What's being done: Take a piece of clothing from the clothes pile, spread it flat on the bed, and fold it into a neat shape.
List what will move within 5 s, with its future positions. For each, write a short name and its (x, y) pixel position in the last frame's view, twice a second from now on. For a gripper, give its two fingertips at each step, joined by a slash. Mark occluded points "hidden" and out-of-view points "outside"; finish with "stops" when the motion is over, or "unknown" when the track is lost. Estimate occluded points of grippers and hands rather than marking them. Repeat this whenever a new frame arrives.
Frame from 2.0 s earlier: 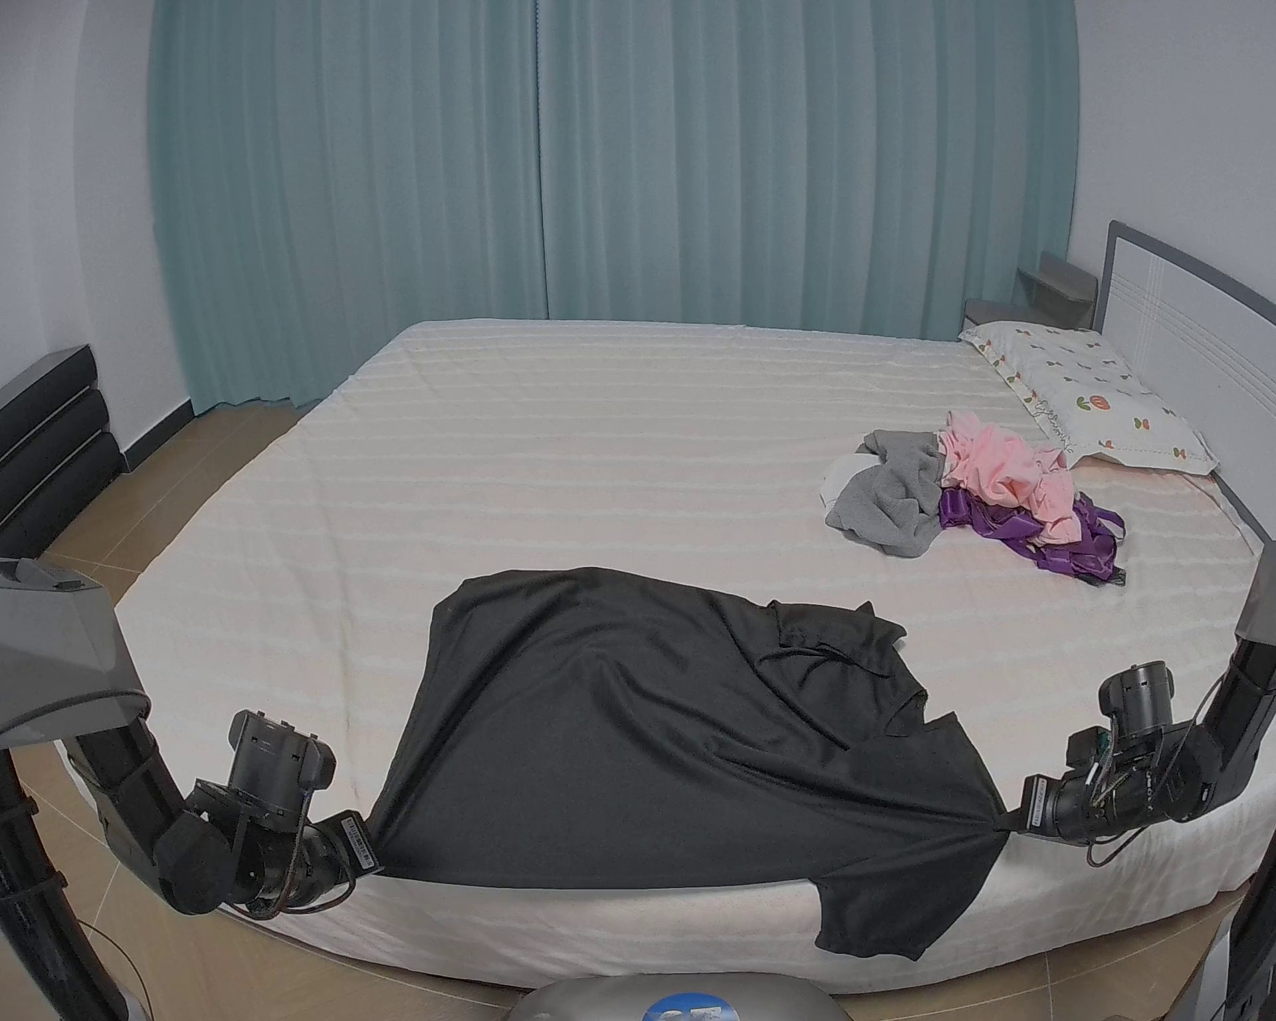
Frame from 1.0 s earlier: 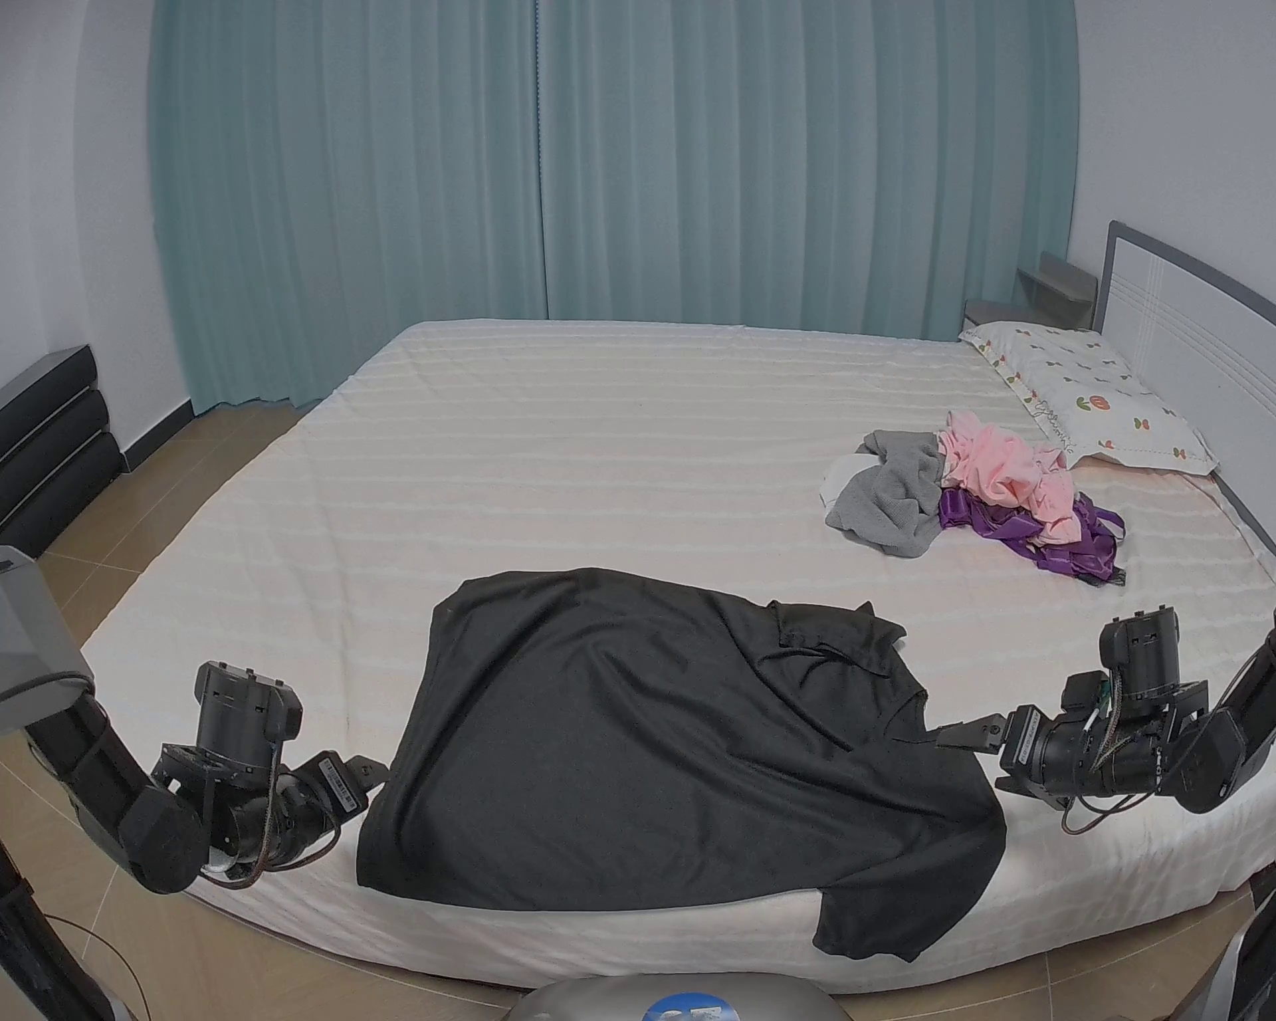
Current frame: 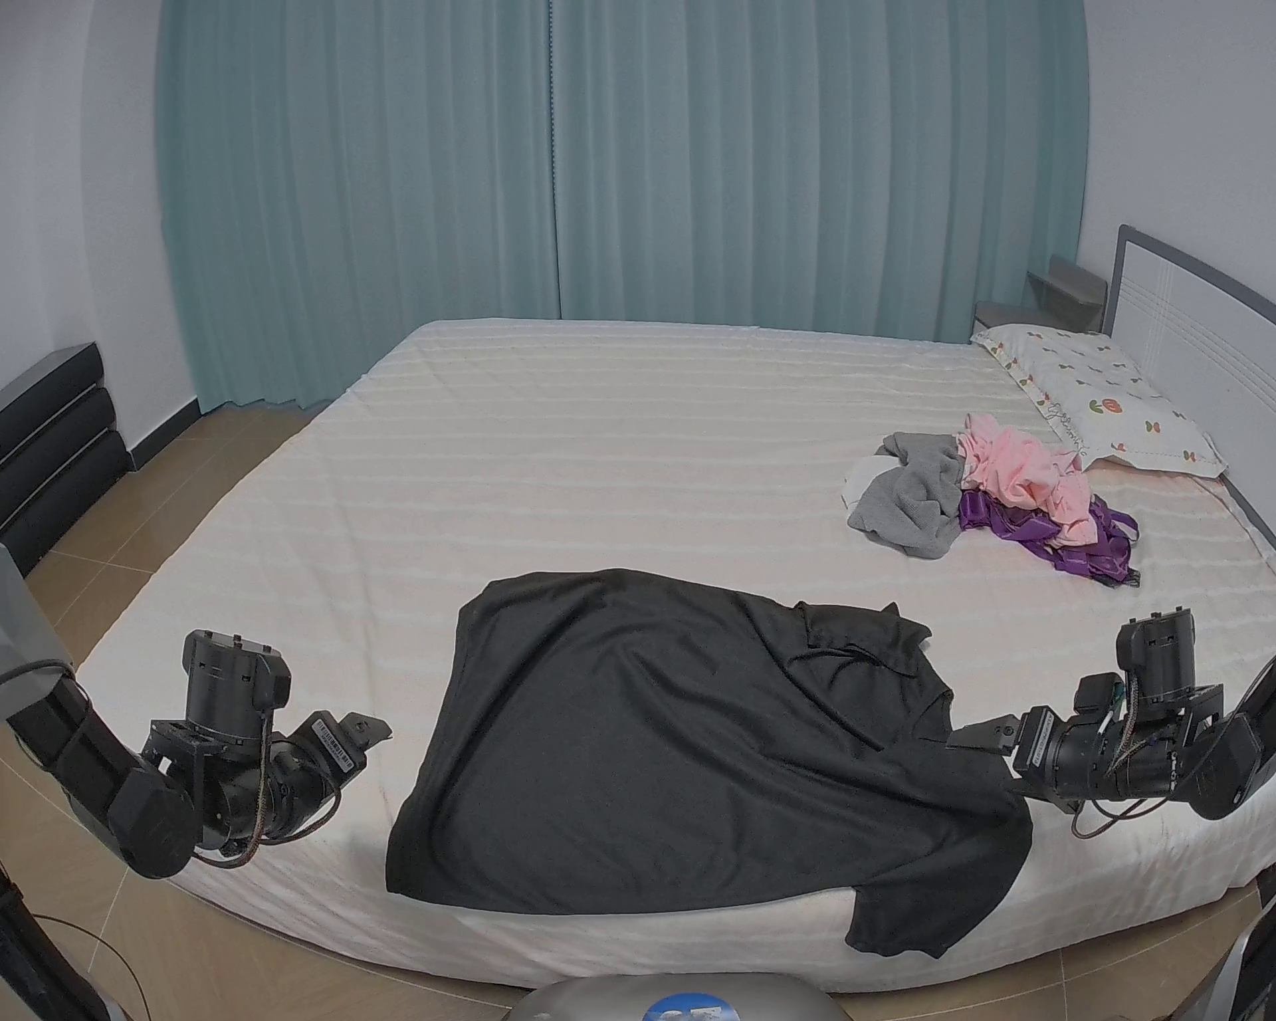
black T-shirt: (710, 758) (712, 792) (712, 802) (712, 802) (712, 802) (704, 800) (698, 798) (691, 798) (688, 800) (688, 794) (706, 740)
robot's left gripper: (315, 790)/(382, 730) (351, 768)/(420, 706) (429, 683)/(489, 617) (442, 628)/(499, 576) (470, 630)/(474, 626) (442, 591)/(446, 587) (431, 579)/(435, 576) (403, 580)/(407, 577) (395, 591)/(399, 588) (398, 575)/(402, 571) (403, 531)/(407, 528)
robot's right gripper: (952, 742)/(1006, 785) (952, 739)/(1006, 782) (948, 742)/(1001, 786) (944, 741)/(995, 790) (938, 714)/(988, 764) (906, 629)/(958, 678) (884, 604)/(937, 647) (880, 613)/(933, 655) (880, 636)/(911, 662) (896, 609)/(899, 612) (933, 533)/(936, 537)

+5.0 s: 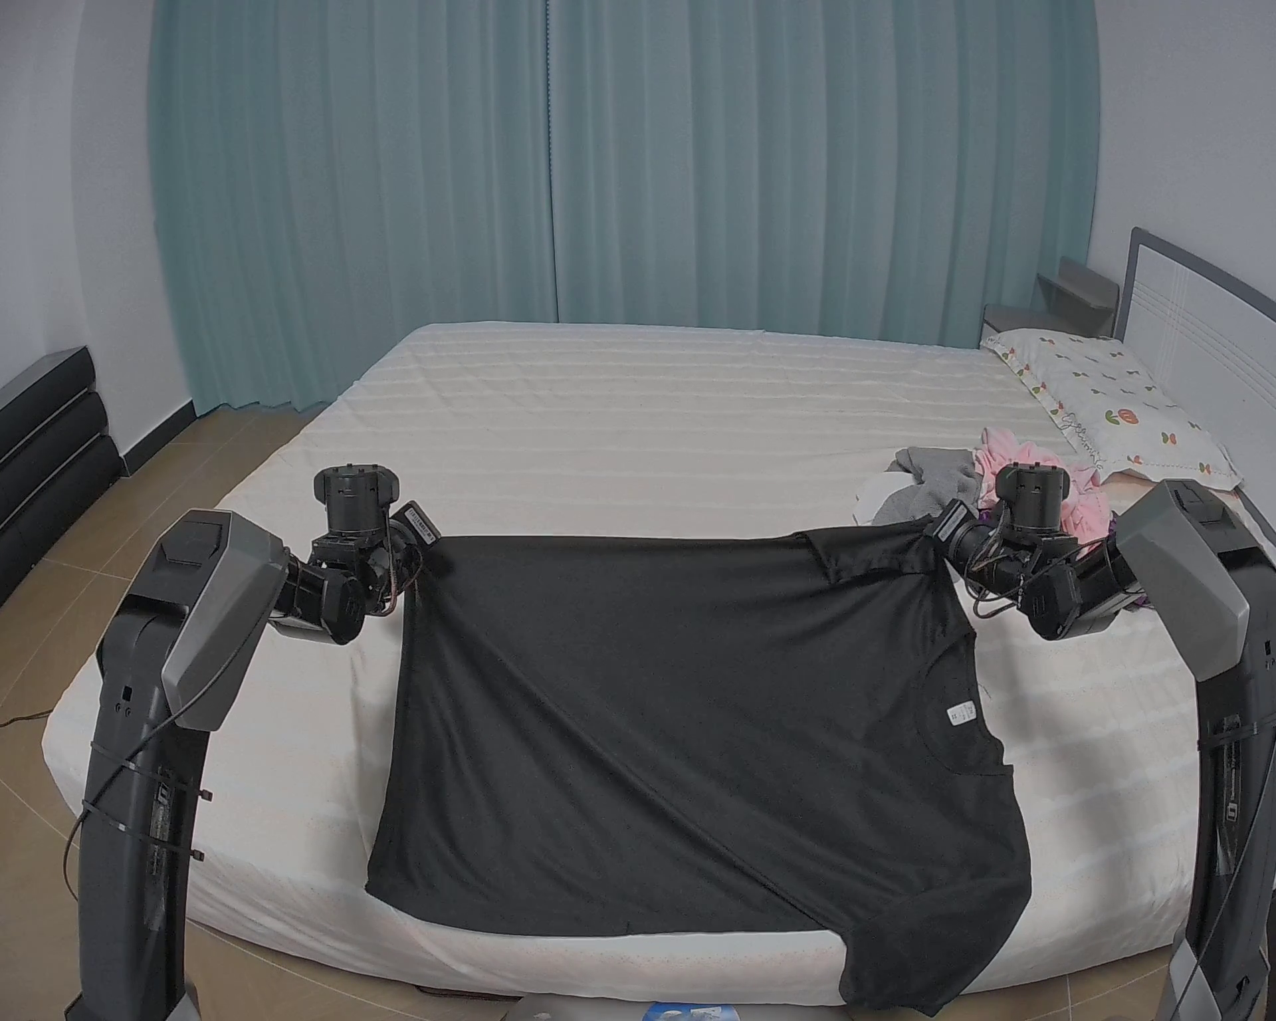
black T-shirt: (706, 740) (714, 712) (718, 740) (718, 746) (718, 746) (715, 744) (704, 737) (693, 730) stops
robot's left gripper: (403, 531)/(407, 528) (413, 513)/(416, 510) (442, 540)/(449, 535) (408, 577)/(465, 533) (378, 633)/(441, 586) (351, 733)/(418, 675) (369, 776)/(433, 710) (383, 776)/(445, 708) (370, 801)/(436, 737) (352, 814)/(420, 756) (336, 821)/(408, 769)
robot's right gripper: (933, 533)/(936, 537) (949, 499)/(952, 503) (933, 538)/(936, 541) (920, 526)/(963, 576) (942, 576)/(984, 629) (972, 684)/(1015, 738) (977, 717)/(1018, 769) (964, 734)/(1007, 785) stops

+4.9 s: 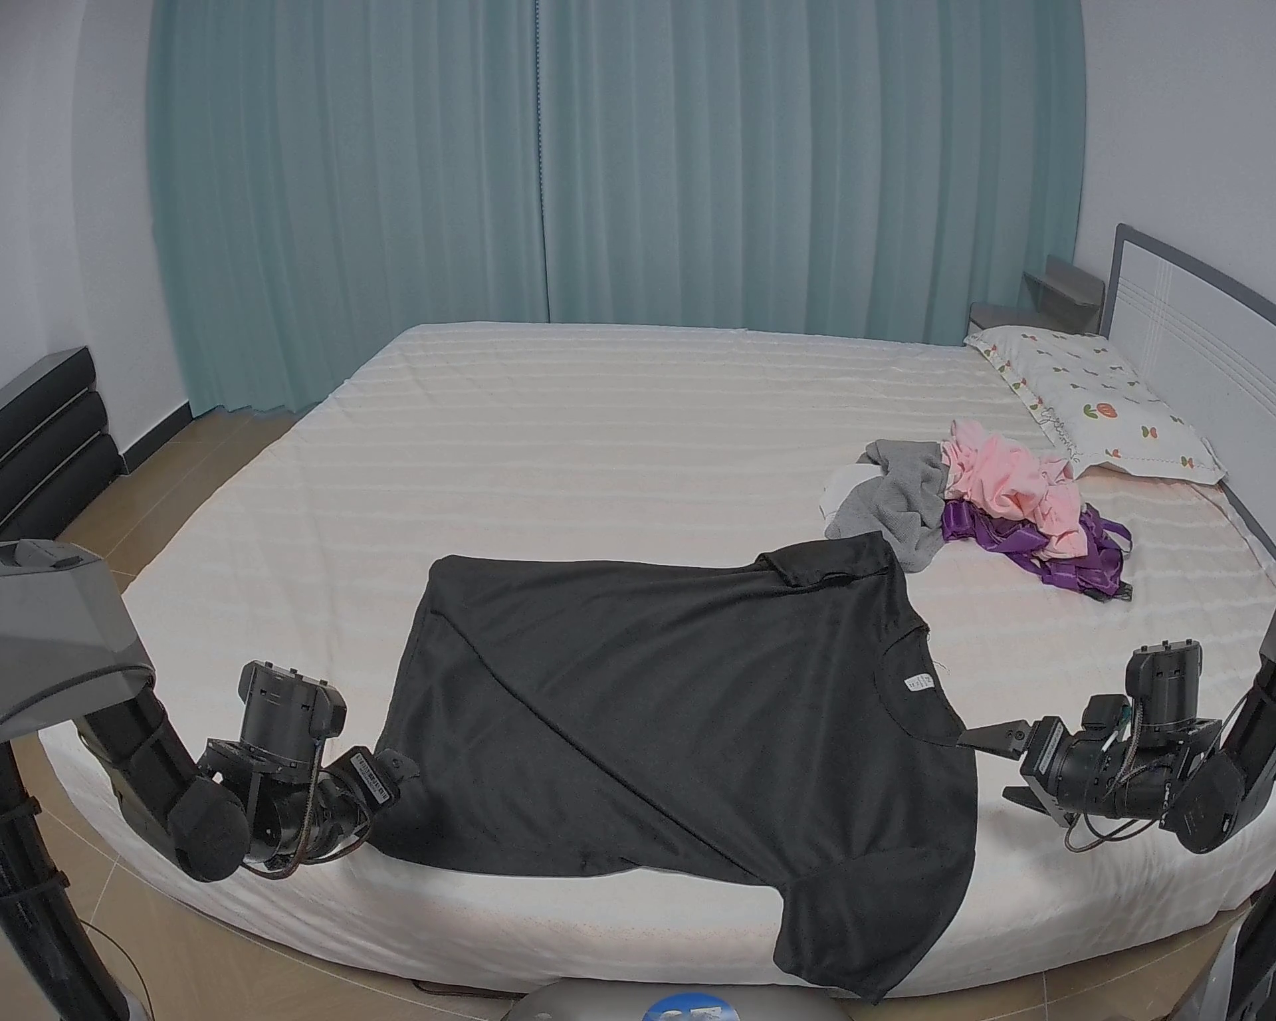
robot's left gripper: (340, 820)/(412, 767) (335, 824)/(405, 772) (351, 826)/(356, 824) (324, 842)/(329, 841) (313, 857)/(318, 856) (316, 855)/(321, 854) (319, 855)/(324, 853) (322, 856)/(326, 855) (294, 863)/(376, 839) (287, 820)/(372, 787) (287, 805)/(367, 763)
robot's right gripper: (964, 741)/(1007, 791) (963, 743)/(1006, 793) (964, 742)/(1008, 792) (965, 751)/(1010, 800) (952, 779)/(1001, 822) (935, 810)/(973, 835) (986, 840)/(989, 842) (992, 840)/(996, 841) (963, 816)/(1019, 841) (963, 783)/(1018, 814) (963, 782)/(1018, 813)

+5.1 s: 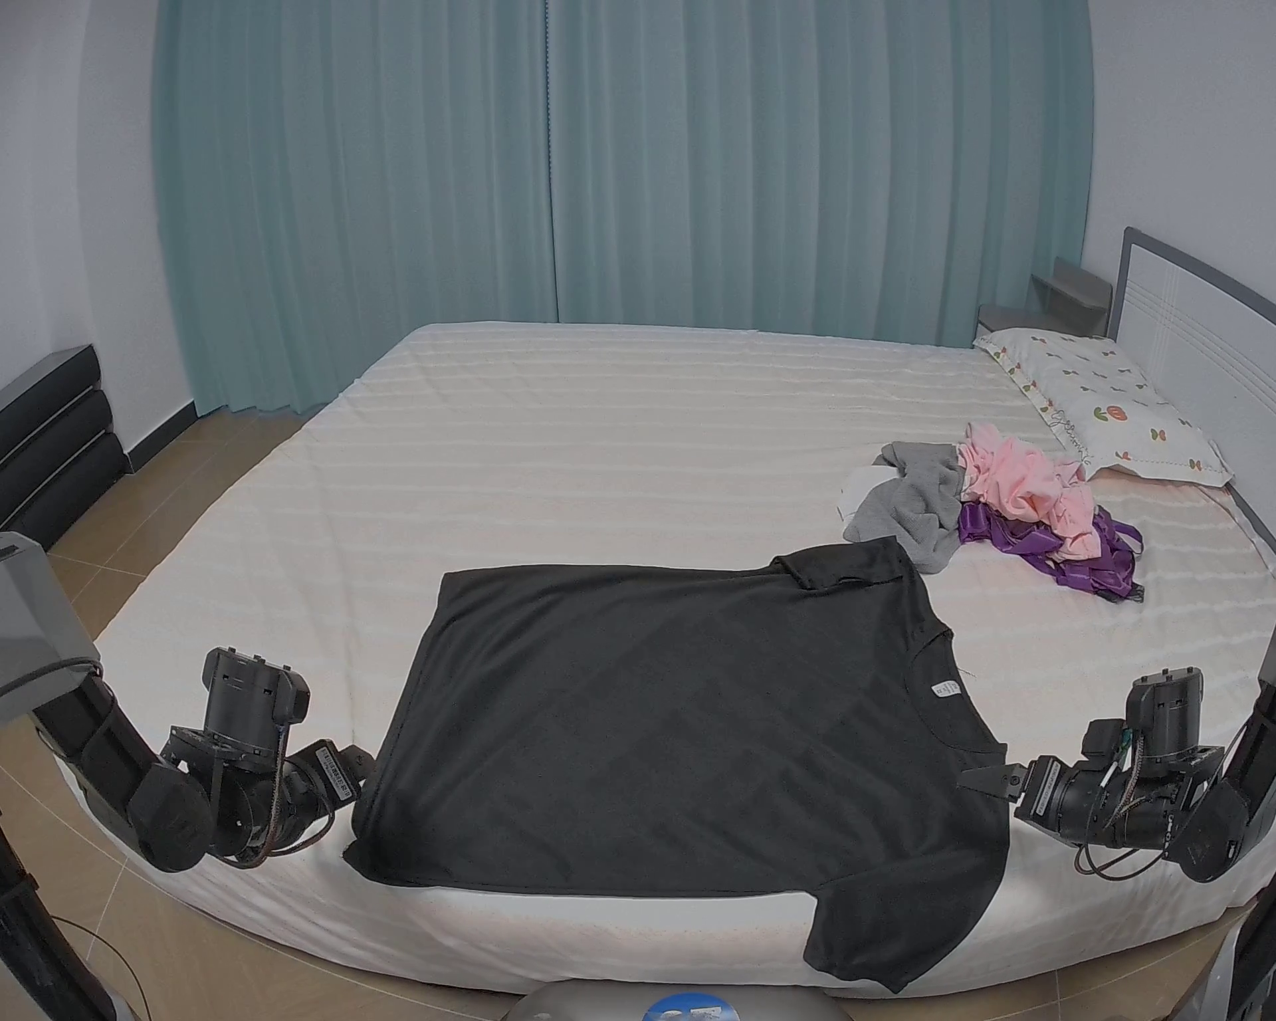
black T-shirt: (698, 738) (725, 754) (728, 771) (728, 774) (728, 774) (728, 773) (728, 773) (728, 772) (727, 761) (726, 750) (716, 747)
robot's left gripper: (288, 804)/(368, 762) (325, 777)/(403, 726) (382, 695)/(453, 636) (431, 599)/(490, 542) (449, 622)/(502, 571) (469, 588)/(473, 585) (462, 579)/(465, 576) (433, 617)/(483, 569) (395, 657)/(451, 601) (381, 749)/(440, 686) (397, 761)/(451, 689)
robot's right gripper: (963, 781)/(1018, 812) (962, 779)/(1017, 810) (956, 780)/(1009, 814) (950, 781)/(1002, 817) (941, 788)/(994, 823) stops

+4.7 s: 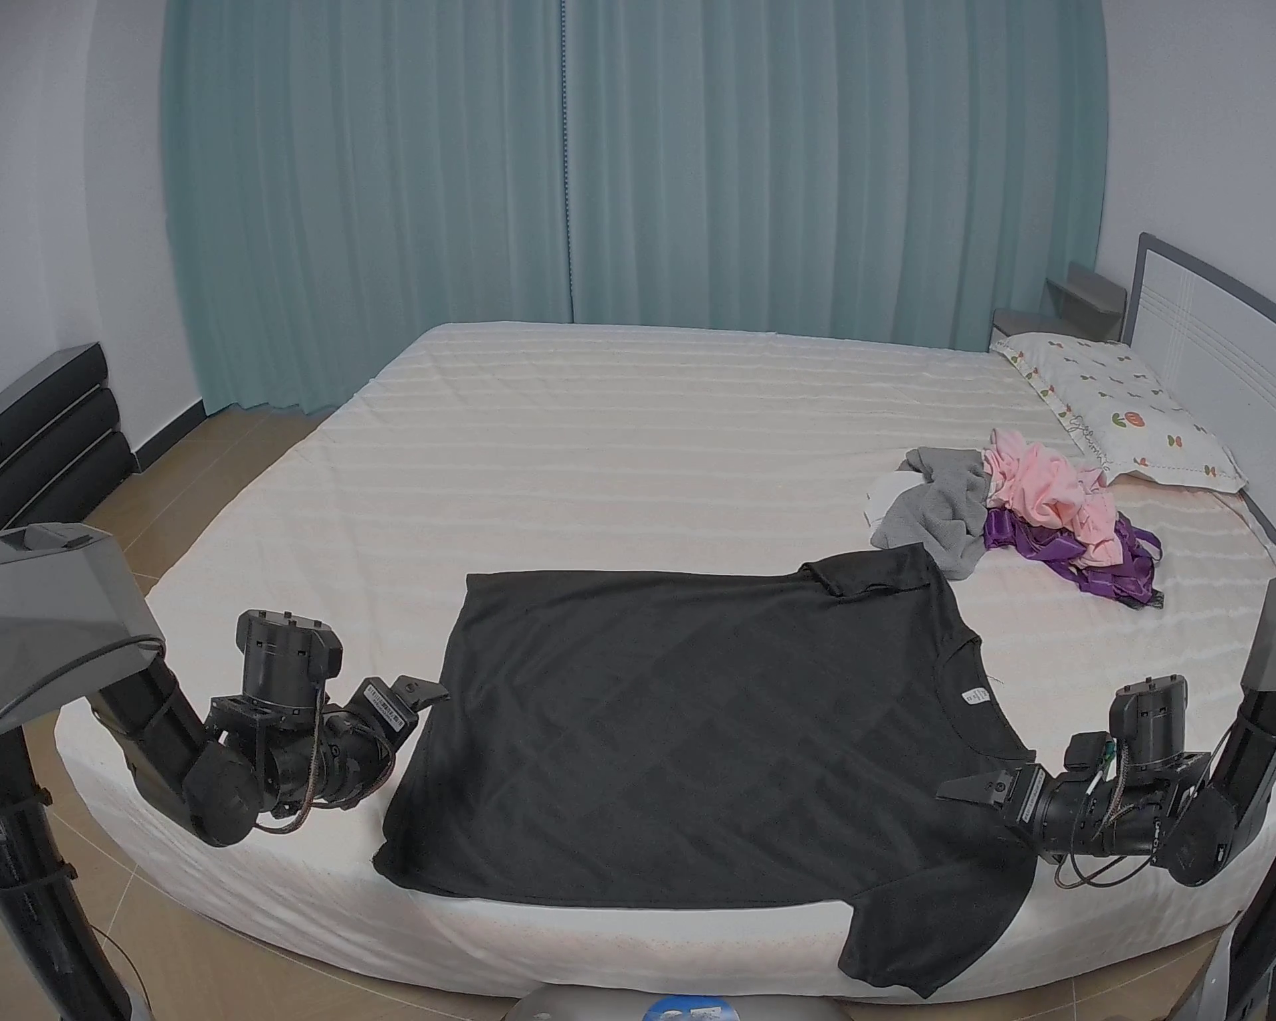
black T-shirt: (726, 746) (709, 748) (692, 750) (676, 752) stops
robot's left gripper: (387, 762)/(441, 692) (399, 762)/(455, 690) (383, 791)/(436, 717) (355, 870)/(415, 812) (351, 900)/(416, 854) (335, 880)/(396, 834) (334, 871)/(385, 828) (350, 859)/(353, 856) (345, 851)/(348, 848) stops
robot's right gripper: (943, 792)/(992, 832) (943, 794)/(992, 833) (944, 791)/(993, 831) (944, 794)/(993, 833) (945, 794)/(994, 834) (944, 795)/(993, 834) (944, 796)/(993, 835) (945, 795)/(995, 834) (950, 808)/(1006, 842) (937, 807)/(987, 837) (962, 788)/(965, 790)

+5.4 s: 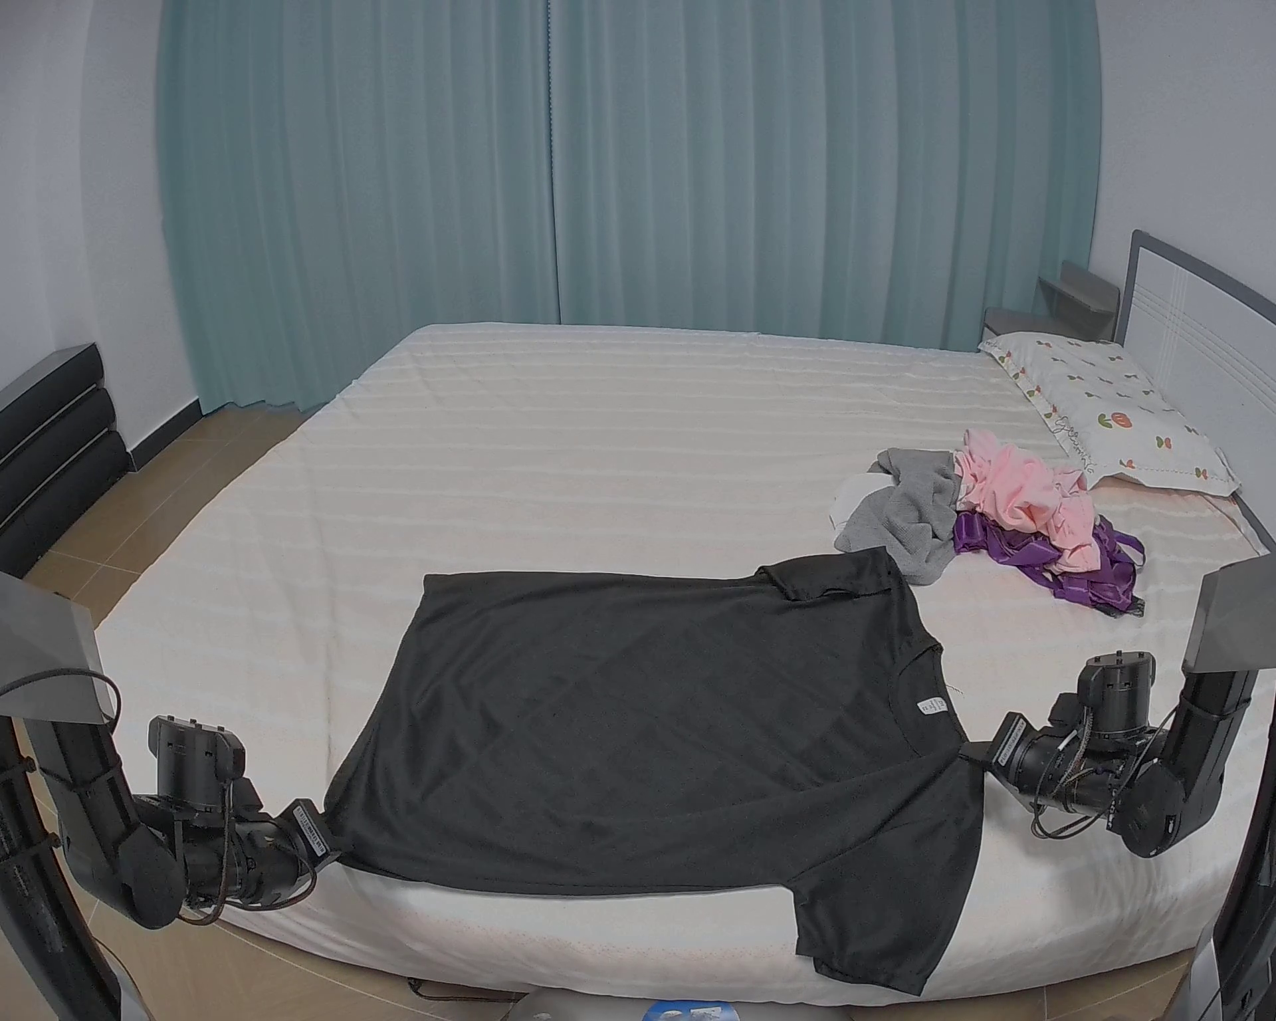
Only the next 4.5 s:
black T-shirt: (676, 742) (676, 744) (676, 744) (676, 744) (676, 744) (677, 745) (678, 746) (678, 762) (679, 780) (680, 796)
robot's left gripper: (345, 847)/(348, 844) (345, 846)/(348, 844) (345, 846)/(349, 844) (346, 848)/(349, 845) (346, 848)/(350, 845) (346, 848)/(349, 845) (339, 844)/(342, 841) (328, 863)/(331, 861) (329, 887)/(333, 886) (317, 909)/(322, 908)
robot's right gripper: (966, 750)/(969, 753) (954, 745)/(1002, 788) (937, 842)/(991, 867) (908, 872)/(965, 895) (914, 867)/(954, 884) (951, 878)/(954, 880) (979, 885)/(982, 886) (1003, 899)/(1006, 900) (1022, 921)/(1026, 921) (1031, 945)/(1034, 944)

